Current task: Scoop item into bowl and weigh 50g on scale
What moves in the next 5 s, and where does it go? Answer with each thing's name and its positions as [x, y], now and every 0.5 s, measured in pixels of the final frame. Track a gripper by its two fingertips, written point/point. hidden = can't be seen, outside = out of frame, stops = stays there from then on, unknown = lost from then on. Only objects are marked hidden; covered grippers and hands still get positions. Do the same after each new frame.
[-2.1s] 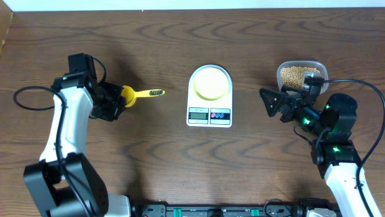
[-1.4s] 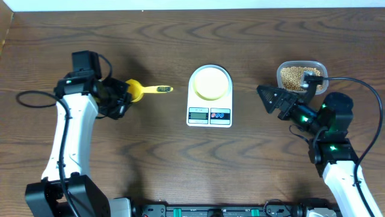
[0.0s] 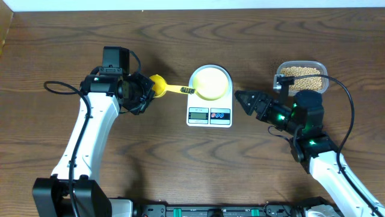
yellow measuring scoop: [167, 87] [174, 88] [187, 89] [198, 91] [209, 93] [214, 94] [214, 94] [218, 96] [220, 97] [222, 98] [224, 97]
robot's left gripper: [154, 95]/[154, 94] [162, 96]/[163, 95] [174, 95]/[175, 94] [183, 97]/[184, 96] [194, 102]/[195, 101] [200, 102]/[201, 101] [200, 102]/[201, 101] [203, 104]/[203, 103] [205, 105]/[206, 104] [199, 113]/[211, 96] [193, 111]/[208, 92]
robot's right gripper: [236, 93]/[247, 98] [231, 95]/[241, 99] [230, 93]/[243, 100] [225, 94]/[238, 99] [223, 94]/[236, 99] [225, 93]/[234, 99] [225, 92]/[232, 98] [225, 93]/[229, 97] [227, 93]/[229, 94] [229, 94]/[229, 94] [231, 92]/[231, 92]

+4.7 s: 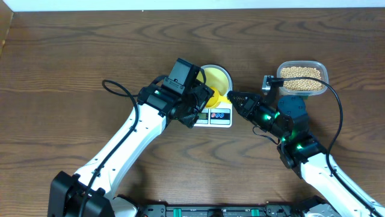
yellow measuring scoop: [223, 99] [224, 96] [227, 96] [227, 96] [229, 96] [232, 96] [253, 75] [273, 60] [277, 58] stops
robot's left gripper: [198, 114]/[211, 94] [184, 106]/[203, 90] [160, 96]/[185, 97] [157, 95]/[183, 97] [157, 95]/[183, 97] [157, 95]/[183, 97] [157, 94]/[183, 97] [157, 95]/[183, 97] [163, 98]/[188, 101] [179, 104]/[204, 110] [184, 102]/[209, 112]
robot's right gripper: [229, 93]/[229, 93] [233, 91]/[233, 91] [235, 91]/[235, 91] [235, 91]/[235, 91] [236, 92]/[236, 92] [239, 90]/[239, 90] [265, 72]/[265, 72] [289, 55]/[289, 55] [288, 59]/[288, 59] stops

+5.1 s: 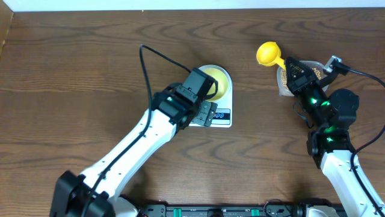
robot's left gripper: [184, 101]/[209, 111] [188, 104]/[211, 116] [192, 102]/[215, 114] [192, 102]/[215, 114] [191, 102]/[214, 114] [190, 101]/[213, 113] [190, 101]/[213, 113] [191, 104]/[213, 116] [191, 105]/[213, 117] [192, 104]/[214, 116] [195, 105]/[216, 116]

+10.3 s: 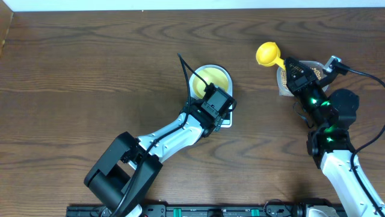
robot's left gripper: [192, 105]/[214, 115] [192, 104]/[213, 114] [192, 104]/[213, 114] [191, 104]/[213, 114] [189, 106]/[211, 116] [187, 108]/[210, 118] [184, 110]/[209, 121] [176, 111]/[202, 119] [175, 110]/[199, 123] [166, 105]/[191, 118] [169, 108]/[192, 122]

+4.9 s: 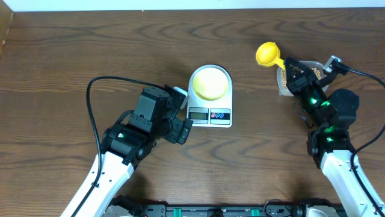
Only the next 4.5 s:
robot's left gripper: [168, 109]/[192, 122] [169, 108]/[192, 122] [170, 106]/[193, 120] [175, 104]/[196, 121] [176, 102]/[197, 119] [172, 100]/[194, 117] stops
robot's right gripper: [287, 59]/[287, 59] [287, 59]/[287, 59] [287, 59]/[287, 59] [287, 59]/[287, 59] [287, 59]/[287, 59] [287, 59]/[287, 59] [287, 59]/[287, 59] [288, 59]/[288, 59] [291, 57]/[291, 57] [295, 56]/[295, 56]

